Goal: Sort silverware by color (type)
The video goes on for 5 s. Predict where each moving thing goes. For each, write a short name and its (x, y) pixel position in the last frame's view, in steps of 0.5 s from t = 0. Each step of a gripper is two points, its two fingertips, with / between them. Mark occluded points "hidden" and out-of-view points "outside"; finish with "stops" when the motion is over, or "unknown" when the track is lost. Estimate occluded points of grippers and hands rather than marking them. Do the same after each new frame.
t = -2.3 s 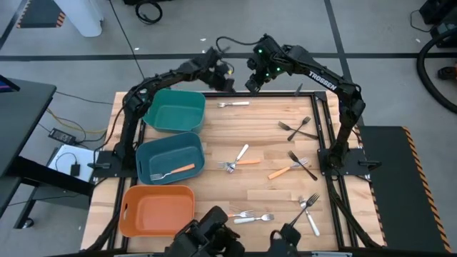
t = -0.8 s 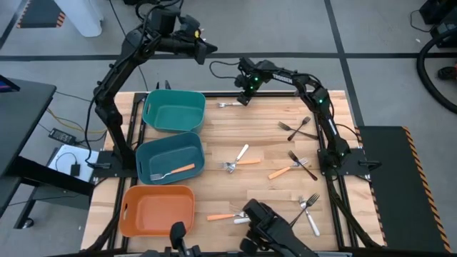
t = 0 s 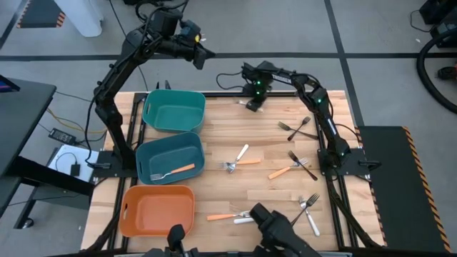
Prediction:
white-handled fork: (250, 106) (252, 106) (254, 106) (254, 106) (254, 106) (254, 105) (254, 105) (254, 102) (254, 99) (250, 83) (242, 66)
robot's left gripper: (214, 56)/(214, 56) (213, 57)/(213, 57) (213, 59)/(213, 59) (212, 58)/(212, 58) (212, 58)/(212, 58) (212, 58)/(212, 58) (212, 58)/(212, 58) (212, 58)/(212, 58) (209, 57)/(209, 57) (205, 66)/(206, 67) (221, 73)/(223, 76)
robot's right gripper: (256, 110)/(258, 108) (259, 112)/(261, 110) (259, 110)/(260, 109) (258, 103)/(258, 103) (256, 105)/(258, 102) (250, 105)/(252, 101) (255, 110)/(257, 106) (256, 110)/(256, 109) (256, 105)/(256, 104) (251, 85)/(252, 84) (240, 67)/(241, 66)

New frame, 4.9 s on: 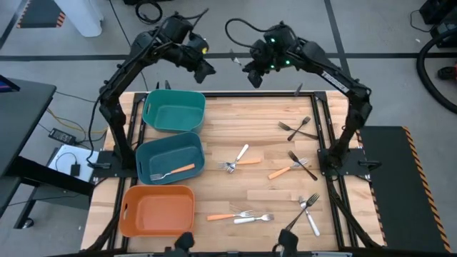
white-handled fork: (243, 66) (241, 65) (240, 63) (240, 68) (253, 101) (264, 128) (264, 128) (264, 128) (264, 128) (264, 128) (259, 118)
robot's left gripper: (214, 71)/(216, 74) (237, 64)/(239, 68) (234, 62)/(236, 65) (238, 60)/(240, 62) (233, 69)/(233, 69) (222, 82)/(222, 83) (214, 99)/(214, 100) (204, 104)/(204, 105) (196, 100)/(196, 101) stops
robot's right gripper: (242, 69)/(243, 68) (240, 67)/(241, 65) (242, 65)/(244, 63) (239, 71)/(240, 69) (239, 71)/(240, 70) (248, 85)/(249, 82) (256, 112)/(258, 108) (260, 126)/(262, 122) (259, 125)/(261, 121) (263, 130)/(264, 127) (263, 131)/(264, 130)

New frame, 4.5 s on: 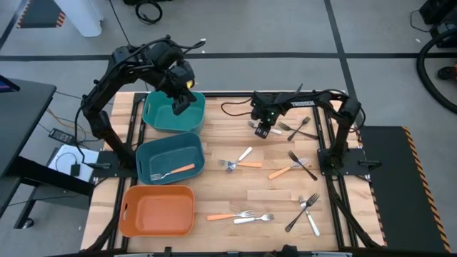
white-handled fork: (264, 128) (259, 118) (255, 108) (250, 99) (242, 95) (238, 94) (231, 96) (198, 94) (174, 99) (172, 109) (178, 112)
robot's left gripper: (196, 100)/(196, 101) (196, 100)/(196, 101) (196, 100)/(196, 101) (197, 102)/(197, 103) (215, 95)/(218, 100) (234, 84)/(237, 89) (236, 85)/(237, 86) (217, 86)/(217, 86) (186, 87)/(186, 87) (183, 107)/(183, 108) (187, 108)/(187, 109)
robot's right gripper: (263, 130)/(264, 127) (263, 131)/(264, 130) (261, 125)/(261, 124) (249, 102)/(250, 100) (239, 97)/(240, 96) (236, 92)/(237, 90) (235, 91)/(235, 90) (235, 89)/(235, 88) (235, 92)/(236, 90) stops

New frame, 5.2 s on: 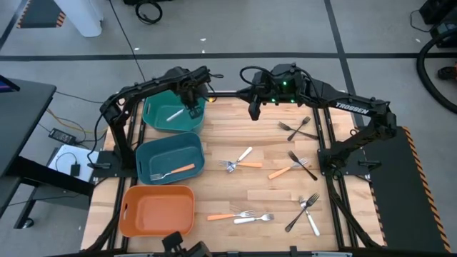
dark metal fork: (298, 131) (298, 131) (298, 131) (298, 131) (298, 131) (298, 131) (298, 131) (293, 132) (274, 124) (246, 96) (239, 90)
robot's left gripper: (191, 106)/(191, 107) (189, 107)/(190, 110) (190, 101)/(192, 105) (188, 98)/(191, 102) (192, 104)/(194, 108) (193, 107)/(195, 111) (196, 105)/(198, 110) (196, 105)/(198, 110) (201, 102)/(204, 106) (221, 89)/(225, 93) (232, 80)/(235, 83)
robot's right gripper: (236, 96)/(236, 93) (238, 99)/(239, 97) (266, 113)/(268, 111) (279, 140)/(282, 137) (287, 133)/(290, 129) (287, 128)/(290, 124) (291, 132)/(294, 128) (292, 130)/(292, 130) (268, 122)/(268, 121) (238, 89)/(238, 89) (236, 86)/(236, 85)

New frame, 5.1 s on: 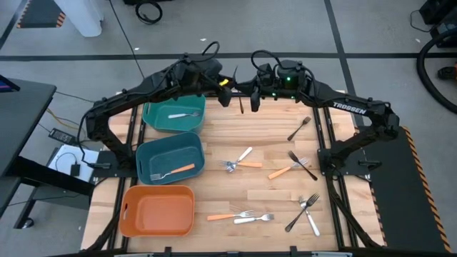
dark metal fork: (239, 90) (228, 93) (216, 96) (171, 151) (149, 198) (156, 208) (167, 214) (160, 213) stops
robot's left gripper: (233, 79)/(236, 83) (235, 79)/(236, 80) (220, 93)/(220, 93) (186, 152)/(187, 153) (166, 190)/(166, 191) (163, 200)/(163, 202) (167, 200)/(167, 205) (173, 196)/(173, 201) (202, 187)/(203, 191) (217, 172)/(218, 176) (221, 161)/(222, 165)
robot's right gripper: (235, 87)/(235, 86) (234, 89)/(234, 88) (235, 87)/(237, 84) (242, 77)/(243, 75) (247, 69)/(249, 66) (247, 68)/(249, 66) (241, 89)/(242, 88) (252, 143)/(253, 140) (247, 151)/(248, 148) (244, 165)/(245, 161) (243, 165)/(244, 160)

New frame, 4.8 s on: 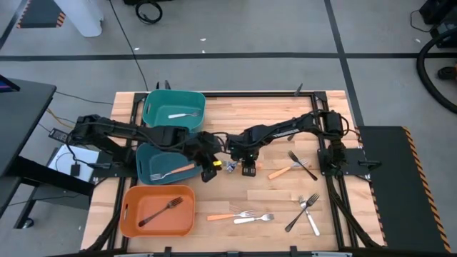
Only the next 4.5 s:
orange-handled fork: (241, 164) (241, 162) (242, 162) (245, 156) (242, 113) (237, 107) (235, 112) (235, 110) (218, 116) (177, 141)
robot's left gripper: (220, 164)/(221, 168) (221, 160)/(222, 163) (221, 160)/(222, 163) (220, 145)/(222, 149) (228, 125)/(230, 127) (228, 104)/(231, 105) (226, 98)/(228, 99) (227, 98)/(227, 98) (211, 97)/(211, 97) (176, 123)/(177, 123)
robot's right gripper: (246, 168)/(246, 163) (244, 165)/(245, 160) (246, 166)/(247, 164) (246, 159)/(246, 157) (246, 118)/(247, 117) (239, 114)/(240, 112) (238, 119)/(239, 117) (238, 115)/(239, 113) (242, 103)/(244, 98) (245, 95)/(248, 91)

